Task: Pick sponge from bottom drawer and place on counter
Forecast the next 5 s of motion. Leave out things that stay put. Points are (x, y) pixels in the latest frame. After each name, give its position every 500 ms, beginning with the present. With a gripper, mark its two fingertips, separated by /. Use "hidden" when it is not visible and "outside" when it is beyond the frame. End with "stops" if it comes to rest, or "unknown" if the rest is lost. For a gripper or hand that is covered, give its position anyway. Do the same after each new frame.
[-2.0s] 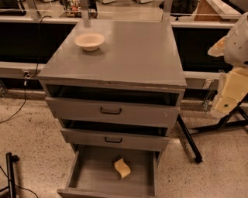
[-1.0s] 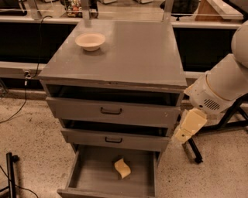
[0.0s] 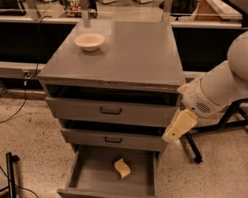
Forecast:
robot gripper: (178, 90)/(164, 139) (176, 92)/(161, 141) (165, 111)/(150, 161) (161, 112)/(144, 163) (150, 121)/(135, 172) (137, 134)/(125, 183) (133, 138)/(122, 186) (127, 144)/(116, 192) (120, 150)/(110, 196) (119, 151)/(108, 196) (115, 160)/(108, 196)

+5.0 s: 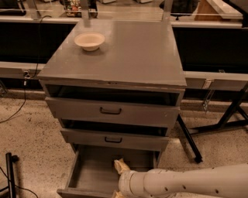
robot gripper: (115, 160)/(108, 196) (120, 159)/(109, 196) (119, 158)/(109, 196) (124, 158)/(116, 195) (127, 161)/(118, 195) (128, 162)/(118, 194) (131, 160)/(118, 189) (134, 159)/(119, 185) (133, 159)/(119, 183) (133, 159)/(118, 181) (130, 161)/(119, 177)

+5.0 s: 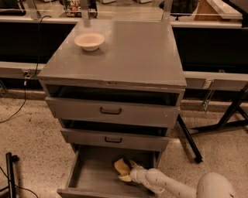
yellow sponge: (122, 167) (120, 166) (115, 166) (115, 172) (119, 171) (125, 165) (131, 154) (131, 157) (130, 155) (128, 148) (126, 135)
robot gripper: (130, 161)/(119, 177) (124, 163)/(119, 173) (119, 163)/(115, 173) (118, 166)/(116, 179) (121, 165)/(121, 179) (127, 158)/(129, 172) (133, 146)/(136, 160) (133, 149)/(136, 163) (131, 147)/(136, 161) (130, 138)/(135, 153) (128, 124)/(134, 140)

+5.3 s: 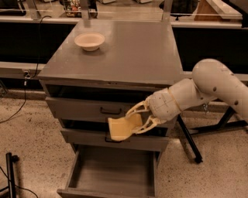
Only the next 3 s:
yellow sponge: (125, 127) (131, 103) (137, 79) (139, 72) (141, 64) (142, 59) (141, 60)
robot gripper: (126, 115)/(133, 132) (133, 92)/(138, 109) (139, 70)/(143, 85) (142, 64)/(144, 77) (145, 57)/(146, 69) (146, 53)/(146, 63) (146, 49)/(145, 68)

